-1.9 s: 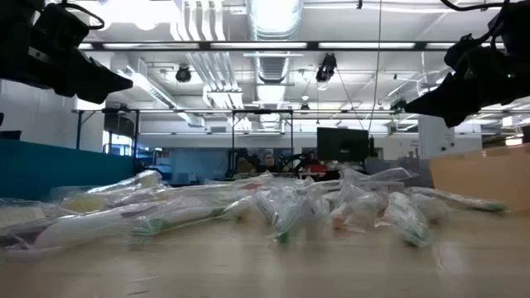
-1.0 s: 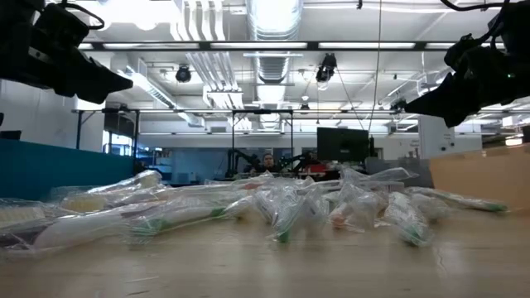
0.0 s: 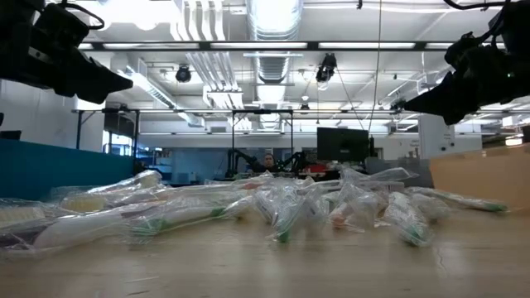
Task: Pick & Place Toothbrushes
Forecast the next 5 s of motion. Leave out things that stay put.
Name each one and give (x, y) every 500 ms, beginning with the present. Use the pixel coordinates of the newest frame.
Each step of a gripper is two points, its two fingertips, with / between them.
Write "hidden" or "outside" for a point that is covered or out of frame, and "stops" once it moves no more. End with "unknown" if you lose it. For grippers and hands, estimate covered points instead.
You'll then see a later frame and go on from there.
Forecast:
robot's left gripper: (132, 96)/(131, 96) (132, 97)/(131, 96) (132, 97)/(131, 96) (132, 97)/(131, 96) (132, 98)/(131, 97) (132, 98)/(131, 97) (130, 101)/(129, 100) (145, 56)/(144, 55) (148, 52)/(148, 51) (157, 79)/(158, 79) (169, 83)/(170, 82)
robot's right gripper: (403, 106)/(403, 106) (398, 85)/(398, 85) (395, 67)/(395, 67) (389, 74)/(390, 75) (371, 66)/(374, 72) (346, 69)/(351, 76) (321, 87)/(326, 91) (323, 92)/(327, 92) (328, 97)/(331, 98) (337, 104)/(338, 105) (328, 112)/(328, 112)

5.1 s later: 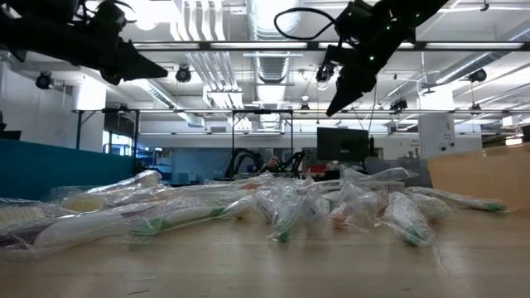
robot's left gripper: (171, 86)/(172, 86) (176, 83)/(176, 83) (176, 81)/(176, 81) (155, 81)/(155, 80) (149, 62)/(149, 61) (154, 85)/(154, 85) (183, 87)/(184, 85) (196, 83)/(197, 81) (199, 77)/(199, 75) stops
robot's right gripper: (326, 116)/(327, 116) (315, 124)/(312, 120) (303, 148)/(299, 144) (306, 154)/(300, 150) (307, 157)/(301, 153) (305, 161)/(301, 158) (302, 162)/(299, 159) (293, 159)/(292, 156) (262, 104)/(266, 103) (248, 51)/(253, 51) (258, 82)/(260, 82)

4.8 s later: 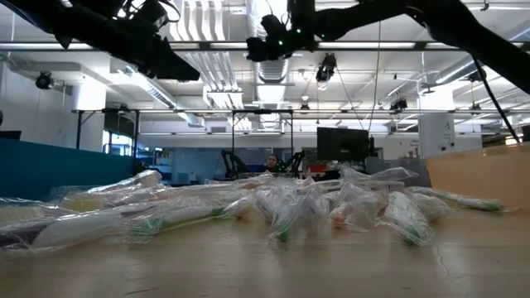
robot's right gripper: (249, 59)/(253, 59) (275, 109)/(276, 110) (296, 110)/(296, 110) (331, 82)/(331, 82) (331, 111)/(332, 111) (307, 137)/(307, 138) (305, 161)/(301, 160) (301, 186)/(297, 184) (300, 190)/(299, 189) (301, 188)/(300, 188) (302, 137)/(302, 137)

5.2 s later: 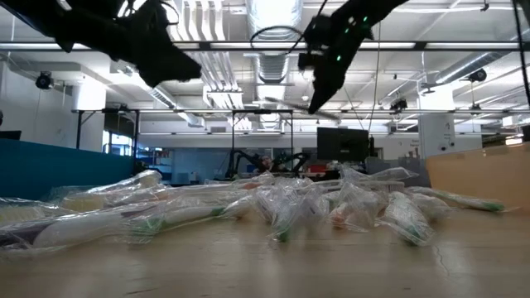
gray toothbrush: (302, 108) (335, 68) (364, 89) (399, 120) (409, 145) hidden hidden hidden hidden hidden hidden
robot's left gripper: (201, 73)/(202, 66) (205, 42)/(201, 32) (202, 60)/(202, 55) stops
robot's right gripper: (311, 110)/(311, 110) (343, 73)/(343, 74) (374, 96)/(375, 96) (409, 128)/(410, 127) (418, 151)/(418, 151) (420, 161)/(420, 161) (424, 174)/(424, 173) (424, 177)/(425, 177) (424, 179)/(426, 177) (419, 172)/(422, 170) (393, 124)/(395, 123)

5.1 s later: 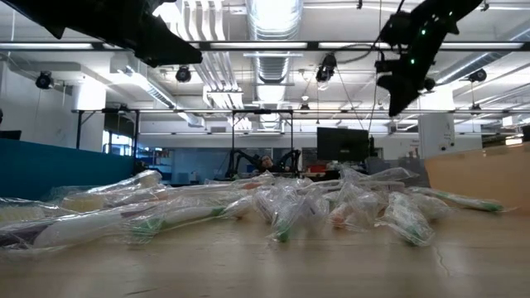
wrapped orange and white toothbrush: (240, 185) (240, 185) (240, 185) (240, 185) (240, 185) (240, 185) (240, 185) (241, 186) (245, 184) (253, 173) (263, 152)
robot's left gripper: (202, 60)/(202, 56) (201, 62)/(202, 58) (211, 84)/(214, 78) (240, 106)/(247, 100) (248, 136)/(258, 130) (246, 163)/(258, 159) (241, 187)/(253, 184) (241, 197)/(252, 195) (248, 192)/(254, 191) (257, 185)/(261, 184) (278, 151)/(281, 150)
robot's right gripper: (389, 114)/(391, 114) (364, 81)/(364, 81) (346, 66)/(346, 66) (346, 65)/(346, 65) (346, 67)/(346, 67) (347, 75)/(347, 75) stops

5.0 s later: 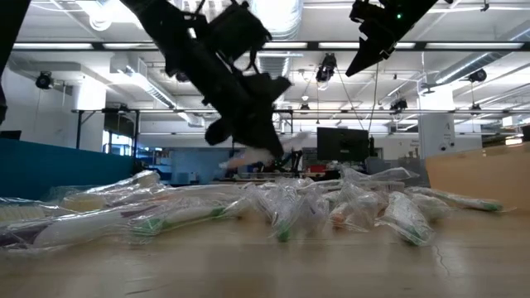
wrapped orange and white toothbrush: (263, 152) (236, 79) (172, 41) (110, 39) (68, 39) (35, 86) (18, 127) hidden hidden hidden hidden
robot's left gripper: (278, 151)/(281, 150) (256, 77)/(258, 75) (187, 42)/(188, 40) (130, 51)/(132, 48) (91, 54)/(92, 52) (47, 100)/(48, 99) (24, 148)/(25, 148) (28, 168)/(29, 167) (26, 190)/(28, 189) (22, 188)/(29, 186) (32, 160)/(40, 154)

